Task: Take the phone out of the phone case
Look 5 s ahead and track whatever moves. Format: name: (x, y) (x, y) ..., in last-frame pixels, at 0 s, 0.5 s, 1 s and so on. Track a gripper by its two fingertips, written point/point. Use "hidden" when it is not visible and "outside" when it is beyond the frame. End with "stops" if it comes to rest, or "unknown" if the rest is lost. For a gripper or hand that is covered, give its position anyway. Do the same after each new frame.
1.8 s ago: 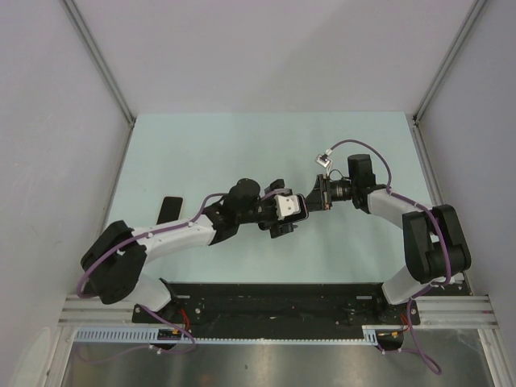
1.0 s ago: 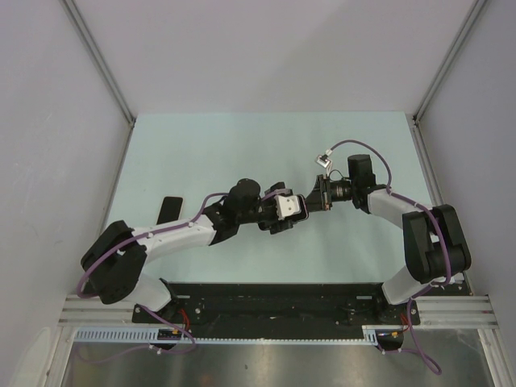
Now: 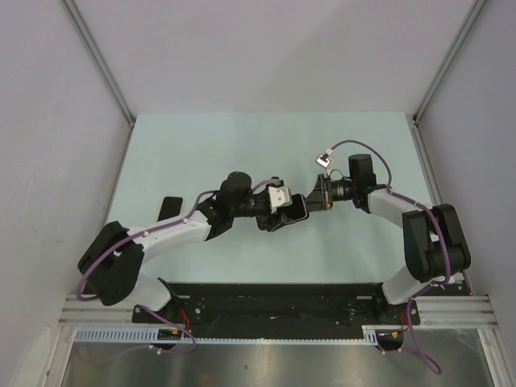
black phone: (286, 211) (287, 210) (287, 209) (284, 207) (275, 201) (273, 200) (270, 200) (260, 195) (238, 202) (216, 209) (204, 214)
black phone case: (289, 210) (289, 210) (289, 209) (290, 207) (296, 202) (300, 199) (304, 197) stops
robot's left gripper: (291, 197)/(295, 220) (291, 196)/(296, 218) (289, 195)/(296, 217) (284, 190)/(291, 211) (280, 186)/(288, 207) (278, 185)/(287, 205) (275, 186)/(284, 206) (261, 179)/(272, 197) (236, 185)/(250, 198) (212, 194)/(229, 200) (198, 202)/(215, 204)
robot's right gripper: (298, 209)/(298, 209) (298, 208)/(298, 208) (299, 206)/(299, 206) (301, 203)/(301, 203) (307, 199)/(307, 199) (313, 196)/(313, 196) (317, 194)/(318, 194) stops

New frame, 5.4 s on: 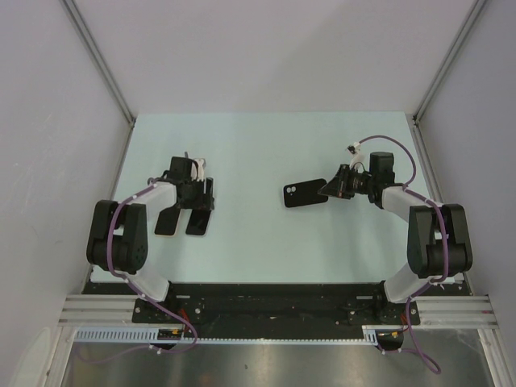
phone in pale pink case: (169, 216) (169, 216) (169, 216) (169, 216) (169, 216) (169, 216) (169, 216) (168, 216) (168, 215) (168, 205) (176, 185)
robot's left gripper: (194, 207)/(212, 207) (192, 207)/(214, 207) (188, 194)/(212, 194) (155, 202)/(181, 200) (155, 208)/(181, 208) (155, 211)/(180, 212) (154, 212)/(179, 215) (157, 216)/(182, 219) (161, 215)/(179, 216) (160, 209)/(179, 210) (164, 190)/(183, 191)

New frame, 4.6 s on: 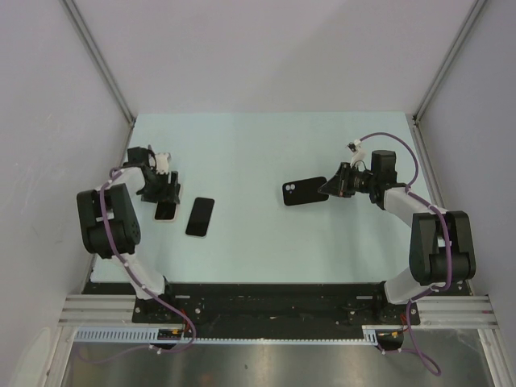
black phone case: (305, 191) (305, 191) (305, 190) (305, 189) (304, 190) (299, 196) (295, 201) stops
phone in pale pink case: (169, 201) (179, 179) (219, 168) (240, 176) (244, 178) stops
robot's left gripper: (160, 202)/(178, 202) (171, 181)/(189, 183) (213, 166)/(229, 172) (235, 172)/(254, 182) (239, 153)/(258, 166) (275, 181)/(284, 206) (285, 180)/(293, 206) (286, 186)/(293, 213) (286, 188)/(293, 215) stops
robot's right gripper: (319, 190)/(319, 190) (319, 190)/(319, 190) (319, 189)/(319, 189) (319, 188)/(320, 188) (318, 188)/(319, 188) (314, 192)/(314, 192) (307, 197)/(307, 197) stops

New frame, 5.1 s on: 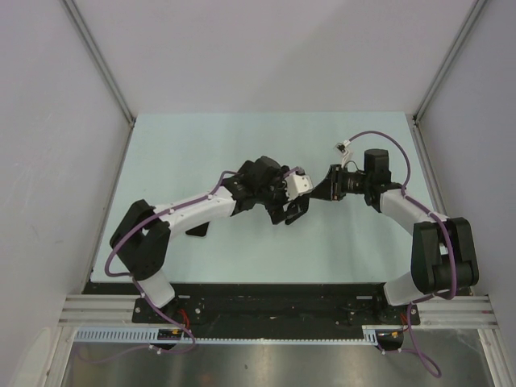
black phone case: (293, 204) (296, 208) (297, 212) (294, 214) (294, 216) (294, 216) (293, 215) (294, 213) (294, 210) (295, 208) (288, 205)
robot's left gripper: (283, 190)/(291, 216) (282, 193)/(291, 218) (284, 195)/(293, 220) (289, 198)/(297, 222) (291, 200)/(300, 224) (290, 200)/(300, 223) (291, 201)/(301, 224) (290, 198)/(301, 220) (292, 197)/(303, 220) (293, 198)/(302, 217) (289, 195)/(299, 214)

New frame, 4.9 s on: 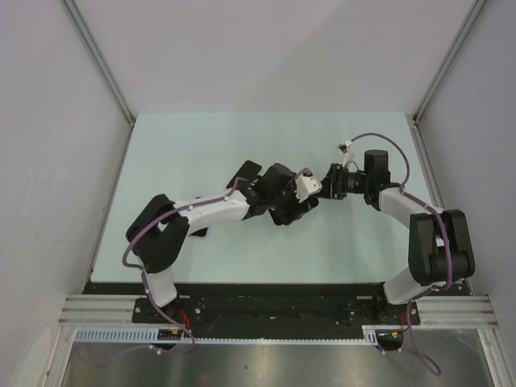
black phone case: (294, 207) (242, 186) (188, 194) (168, 206) (165, 209) (165, 212) (165, 213) hidden hidden hidden hidden
robot's left gripper: (291, 196)/(300, 216) (243, 172)/(258, 188) (176, 188)/(196, 195) (162, 205)/(181, 210) (157, 208)/(177, 211) (155, 211)/(178, 214) (153, 213)/(178, 216) (183, 175)/(207, 184) (230, 166)/(250, 179) (231, 173)/(250, 185) (232, 178)/(251, 190)

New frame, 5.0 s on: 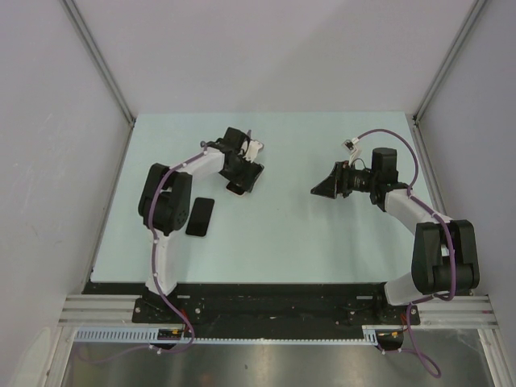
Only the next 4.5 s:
phone in pale pink case: (245, 178) (252, 183) (266, 184) (264, 182) (263, 181) (263, 181) (263, 181) (262, 183) (260, 190) (260, 191)
robot's left gripper: (232, 179)/(251, 191) (240, 192)/(258, 204) (268, 189)/(284, 204) (259, 155)/(268, 179) (253, 151)/(256, 176) (248, 139)/(258, 161) (249, 138)/(259, 160) (253, 139)/(262, 161) (244, 153)/(252, 176) (247, 169)/(253, 193)

